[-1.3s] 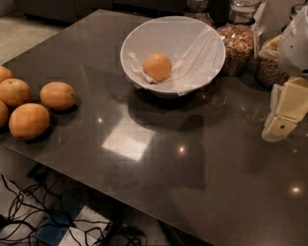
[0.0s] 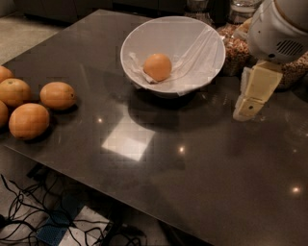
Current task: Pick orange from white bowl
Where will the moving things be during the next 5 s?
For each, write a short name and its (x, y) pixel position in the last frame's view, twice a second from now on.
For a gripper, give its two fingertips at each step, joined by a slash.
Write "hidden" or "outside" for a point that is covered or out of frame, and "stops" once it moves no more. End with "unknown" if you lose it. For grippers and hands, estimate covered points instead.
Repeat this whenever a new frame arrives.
robot gripper: (240, 118)/(236, 37) (231, 113)/(225, 34) (219, 105)/(220, 31) (197, 91)/(212, 20) (183, 81)/(204, 13) (178, 80)/(199, 15) (172, 80)/(195, 17) (164, 79)/(190, 21) (162, 79)/(182, 23) (164, 78)/(174, 26) (167, 76)/(172, 31)

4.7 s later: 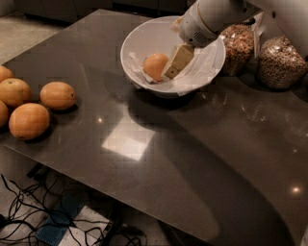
orange: (157, 67) (157, 67) (157, 67) (157, 67) (157, 67) (156, 66) (155, 66) (156, 66) (156, 67) (160, 60) (163, 57)
white bowl with paper liner: (173, 57) (173, 57) (173, 57) (173, 57) (173, 57) (173, 57) (173, 57) (173, 57) (173, 57) (176, 58) (179, 60)
robot gripper: (165, 77)/(173, 27) (167, 76)/(173, 32) (168, 78)/(173, 36) (162, 80)/(166, 47) (157, 82)/(161, 52) (154, 82)/(158, 53) (154, 81)/(157, 54) (154, 81)/(157, 54) (155, 80)/(158, 53) (159, 74)/(161, 46) (163, 69)/(163, 41)

